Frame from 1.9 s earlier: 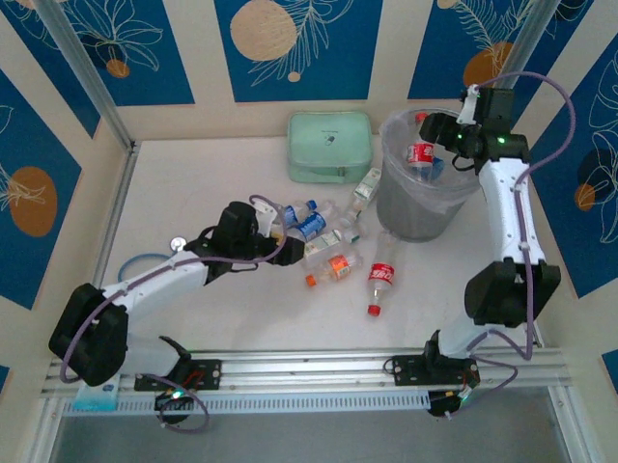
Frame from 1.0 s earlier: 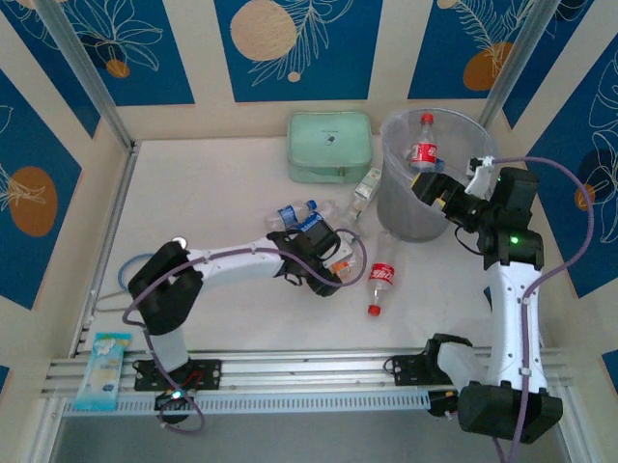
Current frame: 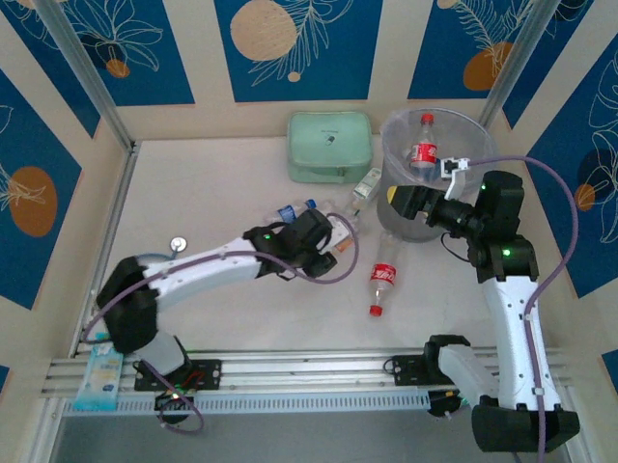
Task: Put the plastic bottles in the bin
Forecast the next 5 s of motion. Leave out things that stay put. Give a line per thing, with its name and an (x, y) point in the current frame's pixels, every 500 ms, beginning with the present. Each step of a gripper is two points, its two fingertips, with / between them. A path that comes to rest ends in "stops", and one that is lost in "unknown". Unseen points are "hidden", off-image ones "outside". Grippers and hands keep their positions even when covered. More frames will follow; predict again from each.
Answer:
orange-label bottle: (336, 243) (340, 233) (348, 215) (360, 186) (396, 165) (417, 166) (408, 177) (406, 193) (406, 193) (408, 201) (408, 204)
robot's left gripper: (320, 249)/(329, 260) (316, 242)/(326, 252) (325, 236)/(334, 245) (312, 227)/(335, 248) (307, 228)/(332, 250) (298, 236)/(324, 256) (295, 237)/(321, 257) stops
robot's right gripper: (391, 190)/(412, 194) (358, 202)/(374, 206) (343, 199)/(357, 201) (355, 168)/(370, 169) (435, 104)/(460, 104) (413, 146)/(433, 146) (406, 152)/(425, 154) (420, 136)/(455, 143) (420, 153)/(422, 153) (411, 169)/(412, 169) (424, 135)/(444, 140)

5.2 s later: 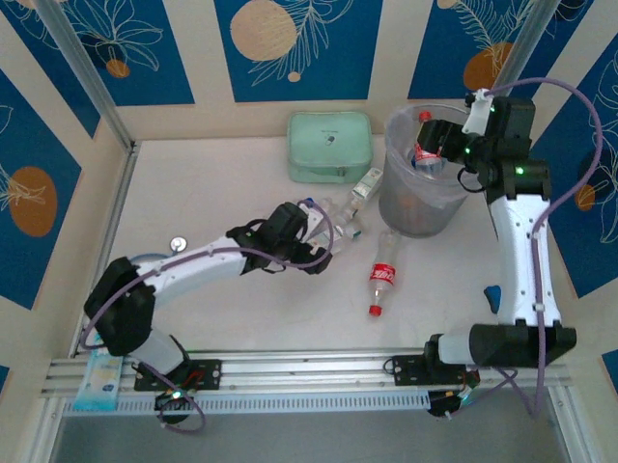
translucent grey bin: (436, 169) (436, 169) (436, 169) (436, 169) (436, 169) (436, 169) (436, 169) (435, 170) (434, 171) (429, 177) (428, 180)
red-label cola bottle: (428, 149) (428, 149) (428, 149) (428, 149) (428, 149) (428, 149) (428, 149) (424, 149) (421, 150) (415, 156) (416, 159)
clear bottle with white and green label: (330, 241) (331, 234) (332, 228) (334, 220) (336, 212) (386, 165) (436, 118) (441, 132) (446, 147) (442, 164) (433, 175)
robot's left gripper: (296, 236)/(324, 255) (302, 237)/(323, 256) (307, 242)/(317, 253) (305, 228)/(316, 235) (312, 226)/(322, 232) (302, 223)/(327, 238) (294, 224)/(320, 236) (292, 230)/(318, 242) (288, 232)/(314, 244) stops
robot's right gripper: (426, 132)/(453, 139) (401, 184)/(426, 191) (387, 188)/(410, 191) (359, 184)/(377, 185) (338, 182)/(358, 185) (348, 158)/(359, 158) (450, 73)/(471, 71) (470, 103)/(487, 103) (461, 118)/(477, 120) (455, 128)/(471, 130) (451, 124)/(468, 123)

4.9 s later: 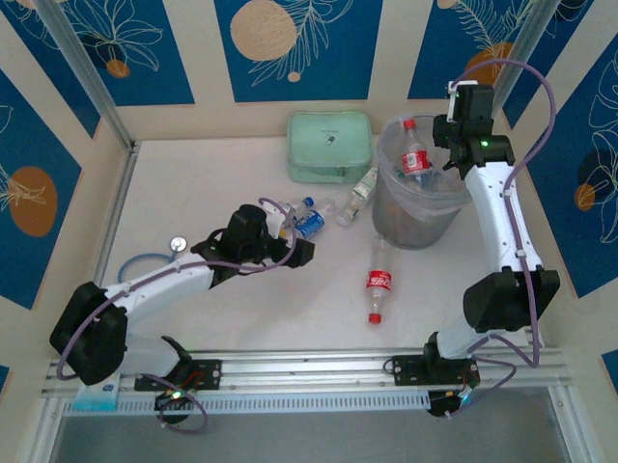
red-label cola bottle: (380, 278) (380, 278) (380, 278) (378, 279) (378, 280) (378, 280) (377, 280) (376, 280) (375, 280) (325, 231) (306, 223)
clear blue-capped bottle: (425, 179) (432, 179) (432, 179) (444, 187) (447, 190) stops
robot's left gripper: (285, 234)/(311, 245) (286, 235)/(312, 247) (286, 235)/(312, 246) (286, 235)/(312, 246) (285, 235)/(311, 246) (276, 235)/(305, 246) (326, 255)/(354, 261) (359, 284)/(388, 285) (364, 284)/(379, 284) (314, 238)/(326, 239) (292, 227)/(303, 230)
robot's right gripper: (448, 126)/(465, 125) (447, 132)/(463, 129) (442, 140)/(456, 138) (430, 148)/(468, 149) (436, 154)/(458, 156) (430, 134)/(467, 141) (426, 141)/(462, 151) (426, 141)/(462, 151) (424, 139)/(460, 148) (374, 152)/(400, 151) (304, 180)/(329, 175)

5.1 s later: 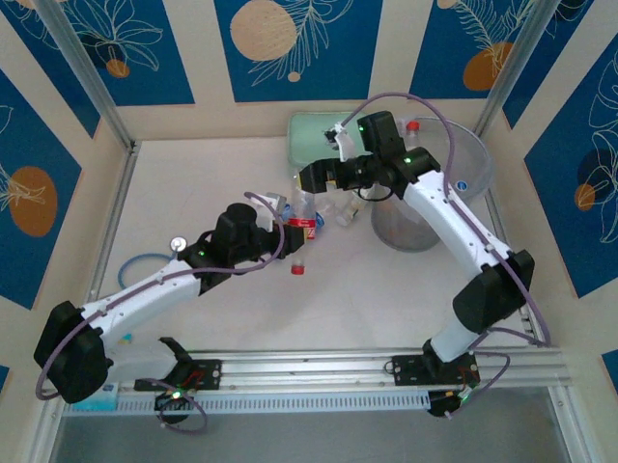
red-label cola bottle: (302, 222) (348, 183) (394, 145) (432, 118) (438, 140) (434, 164) (430, 175) stops
clear bottle with white and green label: hidden hidden hidden (427, 184) (428, 187) (431, 195) stops
clear blue-capped bottle: (448, 192) (448, 192) (448, 192) (448, 193) (451, 197) (455, 205) (457, 203) (458, 200) hidden (458, 200) (458, 200)
robot's left gripper: (294, 227)/(304, 230) (299, 229)/(308, 232) (287, 226)/(314, 235) (287, 228)/(314, 237) (286, 229)/(313, 238) (285, 229)/(312, 238) (284, 230)/(312, 239) (285, 233)/(313, 241) (282, 234)/(310, 242) (275, 236)/(304, 244) (289, 216)/(316, 226)
robot's right gripper: (301, 182)/(326, 178) (302, 184)/(317, 183) (322, 147)/(337, 144) (454, 84)/(479, 83) (443, 108)/(463, 106) (433, 131)/(451, 132) (429, 151)/(446, 153) (435, 125)/(476, 130) (408, 124)/(421, 124) (422, 138)/(434, 139) (423, 134)/(452, 138)

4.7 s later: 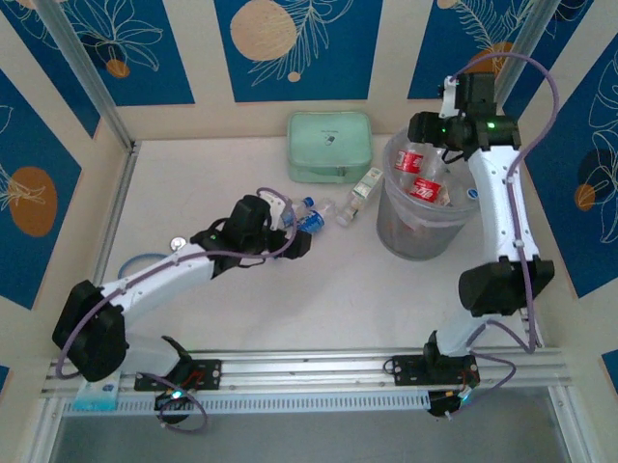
clear bottle with white and green label: (362, 195) (362, 195) (363, 195) (363, 195) (362, 196) (351, 183) (323, 171) (303, 184) (309, 182) (368, 153) (450, 140)
blue-label water bottle: (306, 229) (305, 230) (308, 226) (308, 225) (305, 235) (314, 240) (327, 239) (338, 238) (341, 238) (332, 239) (329, 239)
small blue-capped bottle: (289, 213) hidden hidden hidden hidden (266, 200) hidden (266, 200) stops
robot's left gripper: (276, 228)/(306, 237) (310, 204)/(330, 213) (340, 202)/(358, 212) (347, 200)/(362, 209) (340, 215)/(354, 223) (334, 213)/(344, 219) (297, 203)/(309, 207) (294, 221)/(304, 225) (299, 222)/(309, 227) (293, 218)/(318, 230) (297, 224)/(322, 234)
robot's right gripper: (418, 130)/(443, 133) (421, 145)/(448, 150) (421, 145)/(446, 149) (423, 144)/(447, 149) (424, 144)/(448, 149) (423, 144)/(445, 149) (383, 143)/(403, 145) (313, 162)/(342, 160) (308, 162)/(326, 160) (358, 131)/(377, 129) (469, 123)/(491, 127)

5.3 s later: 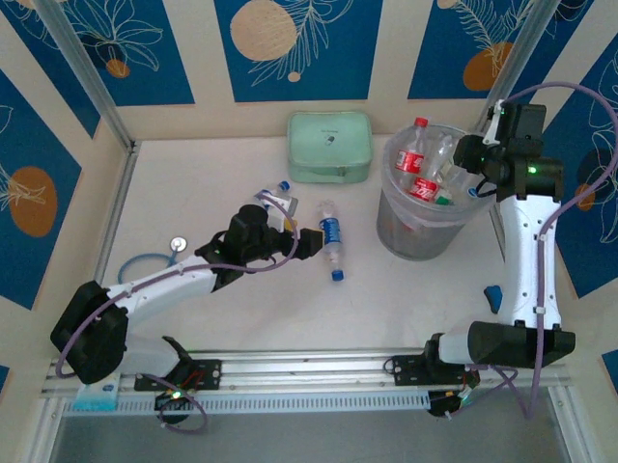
red-label cola bottle: (408, 160) (399, 158) (394, 156) stops
red-label cola bottle: (430, 178) (422, 175) (417, 173) stops
clear bottle with white and green label: (457, 173) (450, 176) (445, 177) (445, 176) (445, 176) (445, 176) (445, 176) (445, 176) (445, 176) (445, 176) hidden
blue-label water bottle: (331, 239) (336, 239) (333, 239) (335, 238) (340, 238) (335, 239) (325, 229) (316, 219) (310, 211) (319, 207) (331, 184)
robot's left gripper: (297, 224)/(322, 234) (296, 227)/(321, 236) (292, 230)/(319, 239) (286, 232)/(316, 237) (304, 256)/(332, 254) (324, 251)/(352, 250) (317, 254)/(331, 256) (302, 236)/(315, 240) (298, 230)/(309, 236) (305, 232)/(314, 239) (290, 222)/(315, 238)
robot's right gripper: (468, 151)/(488, 156) (446, 166)/(461, 170) (443, 162)/(469, 172) (452, 143)/(478, 151) (448, 146)/(471, 152) (424, 136)/(457, 146) (419, 147)/(449, 156) (382, 162)/(406, 161) (326, 186)/(345, 180) (311, 189)/(325, 190) (355, 136)/(369, 135)

